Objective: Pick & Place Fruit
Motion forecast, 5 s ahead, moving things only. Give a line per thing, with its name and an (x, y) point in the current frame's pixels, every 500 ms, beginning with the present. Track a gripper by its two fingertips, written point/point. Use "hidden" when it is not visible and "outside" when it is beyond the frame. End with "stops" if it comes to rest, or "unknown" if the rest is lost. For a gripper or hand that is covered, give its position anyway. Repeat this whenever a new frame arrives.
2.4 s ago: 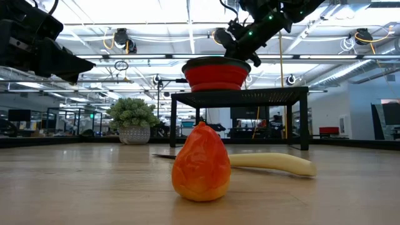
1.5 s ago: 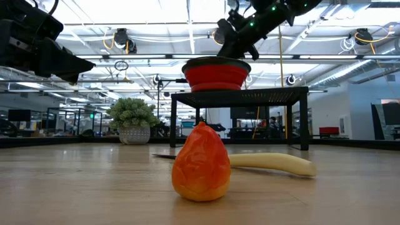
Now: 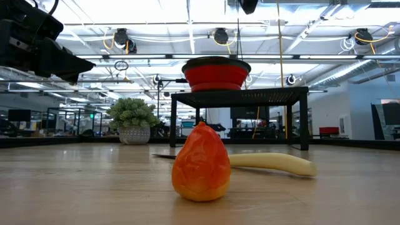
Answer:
robot's right gripper: outside outside outside (235, 26)/(235, 26) (238, 26)/(233, 31) (231, 65)/(227, 69) (220, 45)/(200, 65) (204, 84)/(167, 104) (221, 116)/(176, 130) (225, 143)/(175, 148) (207, 143)/(168, 146)

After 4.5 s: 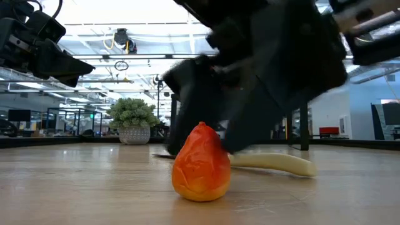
red-orange toy pear: (201, 163) (201, 163) (196, 157) (191, 150) (177, 53) (171, 0) hidden hidden hidden (187, 4) (207, 22)
robot's right gripper: (225, 143)/(175, 148) (207, 143)/(168, 146) (199, 144)/(174, 146) (188, 134)/(173, 136) (177, 41)/(169, 50) outside outside outside outside outside (211, 22)/(215, 21)

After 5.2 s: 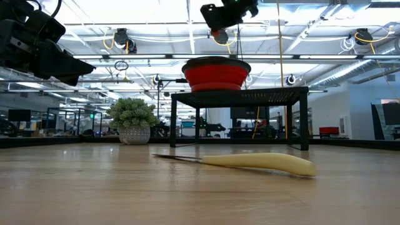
red-orange toy pear: (216, 30) (219, 54) hidden hidden hidden hidden hidden hidden hidden hidden hidden
robot's right gripper: (214, 28)/(218, 27) (217, 51)/(221, 51) (218, 61)/(221, 62) (221, 68)/(224, 70) (223, 71)/(227, 72) (222, 71)/(226, 72) (222, 71)/(226, 72) (220, 70)/(227, 72) (218, 36)/(222, 39) outside outside

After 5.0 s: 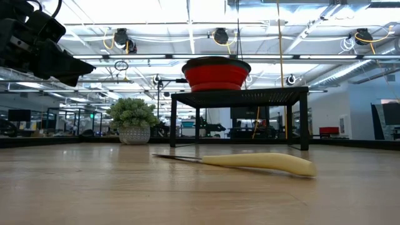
robot's right gripper: outside outside outside (249, 46)/(249, 46) (250, 61)/(252, 78) (239, 65)/(245, 95) (241, 115)/(248, 133) (234, 150)/(243, 157) (238, 172)/(246, 175) (251, 178)/(254, 179) (262, 166)/(264, 167)

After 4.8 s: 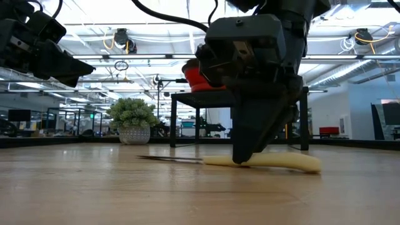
knife with cream handle: (234, 161) (252, 131) (256, 58) (301, 14) (347, 18) (337, 29) (314, 43) (288, 60) (274, 78) (277, 83) (277, 84)
robot's left gripper: (93, 71)/(91, 70) (93, 71)/(91, 71) (93, 71)/(91, 70) (93, 71)/(92, 70) (96, 72)/(95, 71) (97, 72)/(96, 72) (99, 73)/(98, 73) stops
robot's right gripper: (260, 175)/(263, 176) (268, 146)/(270, 148) (260, 57)/(262, 63) (311, 7)/(313, 14) (359, 10)/(362, 15) (351, 22)/(357, 24) (318, 45)/(324, 46) (284, 61)/(289, 62) (270, 82)/(274, 83) (276, 85)/(280, 85) (274, 88)/(280, 89)

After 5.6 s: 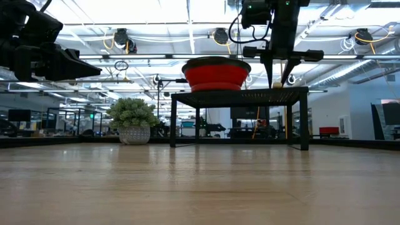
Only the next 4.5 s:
robot's left gripper: (100, 73)/(99, 74) (100, 73)/(99, 74) (100, 72)/(99, 72) (102, 62)/(101, 61) (103, 40)/(102, 39) (103, 41)/(102, 40) (104, 42)/(103, 41) (106, 52)/(106, 51) (108, 61)/(107, 60) (108, 61)/(108, 60)
robot's right gripper: (273, 88)/(281, 89) (273, 82)/(278, 83) (273, 60)/(273, 60) (268, 17)/(268, 17) outside outside (321, 14)/(321, 14) (332, 14)/(332, 14) (327, 32)/(327, 32) (324, 54)/(324, 54)

